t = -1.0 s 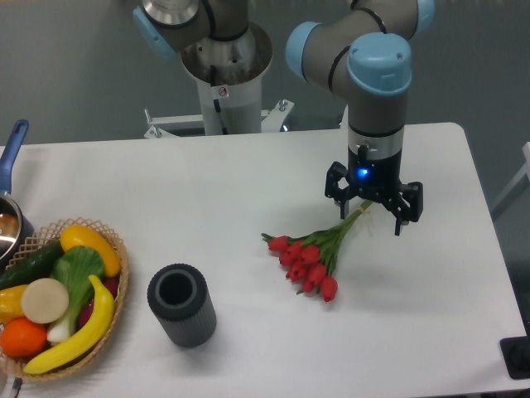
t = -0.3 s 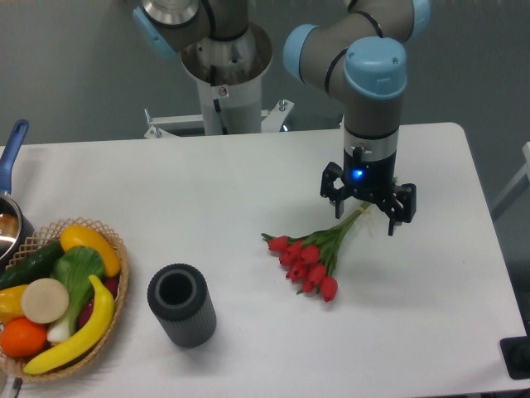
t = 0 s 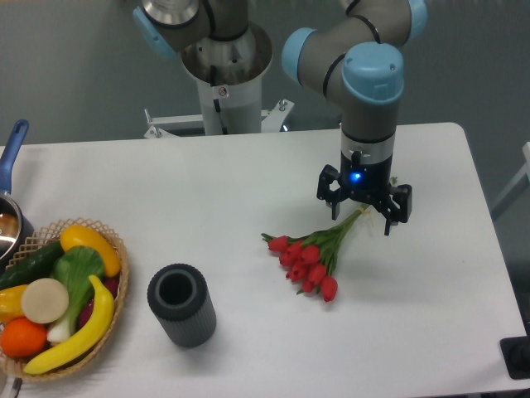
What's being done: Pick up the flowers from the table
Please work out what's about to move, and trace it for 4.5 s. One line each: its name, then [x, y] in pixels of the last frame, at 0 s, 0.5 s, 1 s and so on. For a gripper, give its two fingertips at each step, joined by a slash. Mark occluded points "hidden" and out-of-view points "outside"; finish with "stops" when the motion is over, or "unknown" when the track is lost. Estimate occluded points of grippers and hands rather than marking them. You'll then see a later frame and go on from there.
red tulip bouquet: [321, 248] [321, 248] [321, 248] [321, 248] [321, 248] [320, 247] [319, 247] [323, 251] [334, 265] [341, 274]
gripper: [387, 229]/[338, 216] [375, 229]/[332, 211] [373, 227]/[337, 204] [364, 231]/[329, 207] [352, 236]/[319, 210] [349, 236]/[319, 213] [342, 231]/[333, 225] [340, 229]/[339, 228] [351, 241]/[351, 240] [371, 256]/[371, 256]

